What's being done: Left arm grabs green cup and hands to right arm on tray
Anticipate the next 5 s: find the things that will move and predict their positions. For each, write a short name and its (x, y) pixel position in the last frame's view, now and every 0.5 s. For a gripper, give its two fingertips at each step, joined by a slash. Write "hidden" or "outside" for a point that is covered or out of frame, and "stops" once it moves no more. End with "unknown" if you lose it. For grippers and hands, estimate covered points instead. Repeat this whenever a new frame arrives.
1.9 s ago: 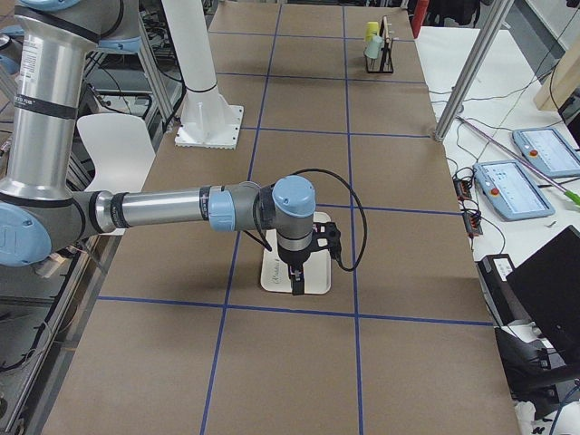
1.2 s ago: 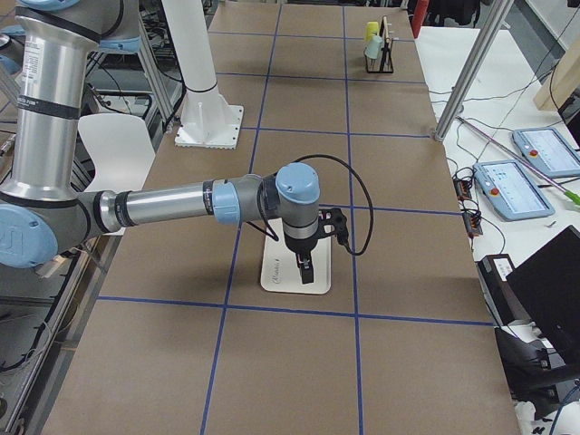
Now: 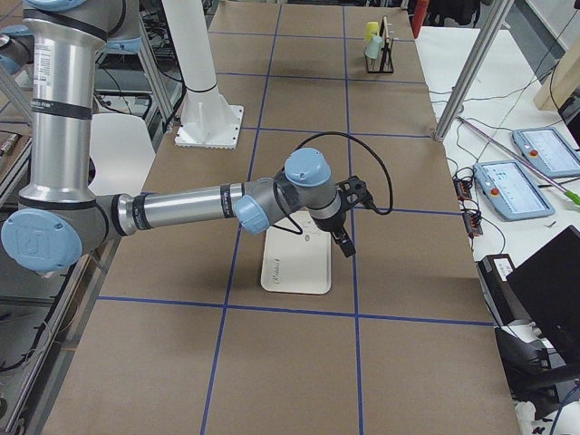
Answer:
pale green cup: (373, 46) (373, 46) (373, 46) (373, 46) (373, 46) (373, 46) (374, 46) (375, 44) (377, 33) (375, 23) (370, 20)
robot's left gripper: outside (367, 3)/(362, 10) (373, 24)/(370, 33) (378, 33)/(375, 43) (376, 38)/(374, 48) (376, 39)/(373, 49) (377, 39)/(375, 49) (378, 40)/(376, 48) (382, 28)/(380, 35) (378, 10)/(375, 15) (373, 5)/(372, 9)
robot's right gripper: (334, 226)/(349, 251) (345, 190)/(357, 214) (346, 164)/(355, 187) (345, 157)/(354, 179) (345, 158)/(354, 179) (345, 158)/(354, 179) (345, 157)/(354, 179) (345, 156)/(354, 178) (345, 156)/(354, 178) (345, 155)/(354, 177) (344, 143)/(352, 166)

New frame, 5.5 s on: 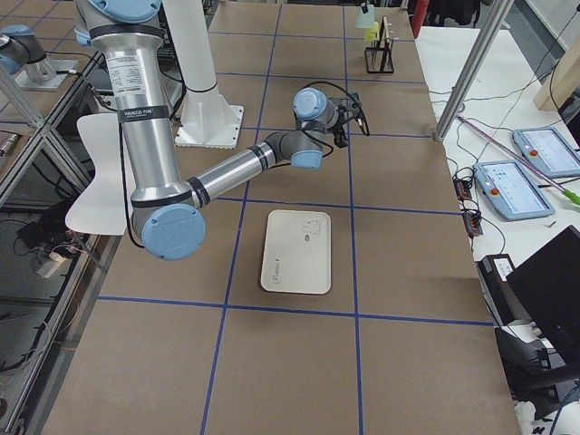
pale green cup: (365, 16) (349, 17) (332, 18) (318, 20) (306, 23) (301, 24) (300, 25) (300, 26) (302, 28) (304, 30) (311, 41)
robot's left gripper: (367, 13)/(366, 14) (353, 21)/(353, 16) (336, 19)/(335, 8) (322, 24)/(321, 11) (309, 28)/(307, 14) (303, 28)/(302, 14) (303, 28)/(302, 14) (302, 28)/(301, 14) (302, 28)/(301, 14) (300, 26)/(297, 5) (303, 28)/(301, 8)
robot's right gripper: (339, 114)/(345, 139) (316, 78)/(322, 103) (293, 40)/(300, 64) (291, 20)/(299, 43) (296, 13)/(304, 37) (297, 13)/(305, 37) (297, 12)/(305, 35) (298, 12)/(305, 32) (302, 18)/(304, 23) (303, 20)/(304, 23) (307, 30)/(307, 31)

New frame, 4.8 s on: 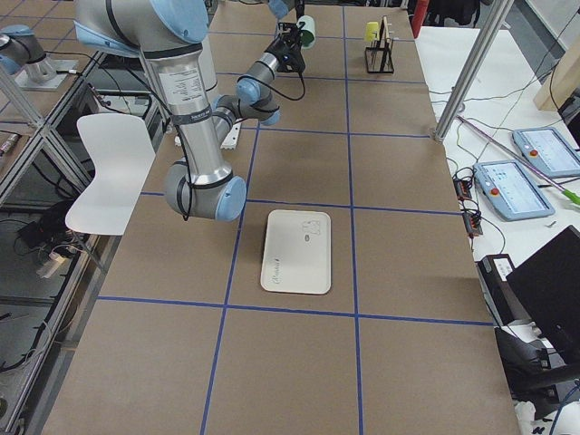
pale green cup: (305, 32) (319, 54) (329, 75) (326, 108) (321, 144) (316, 180) (311, 208) (309, 223) (311, 232) (313, 240) (311, 240)
robot's left gripper: (301, 26)/(298, 5) (307, 34)/(305, 16) (317, 50)/(315, 39) (334, 54)/(331, 54) (342, 39)/(338, 46) (346, 10)/(339, 19) outside/(331, 3) outside outside stops
robot's right gripper: (304, 24)/(304, 25) (316, 44)/(317, 45) (333, 67)/(333, 68) (341, 96)/(341, 98) (333, 133)/(333, 134) (318, 171)/(318, 172) (311, 201)/(312, 202) (308, 212)/(309, 213) (312, 224)/(312, 225) (316, 231)/(316, 232) (315, 231)/(314, 232)

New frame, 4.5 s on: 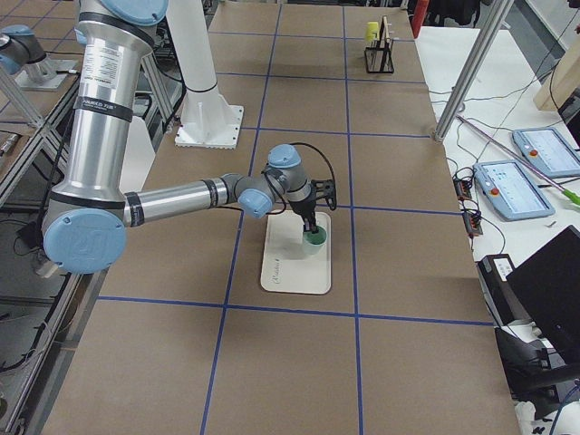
robot's right gripper: (316, 231)/(316, 232) (315, 231)/(314, 232) (313, 227)/(313, 233) (313, 207)/(315, 228) (314, 219)/(321, 242) (307, 256)/(318, 283) (298, 284)/(310, 314) (295, 287)/(306, 318) (293, 288)/(303, 320) (294, 287)/(301, 320) (299, 283)/(303, 315)

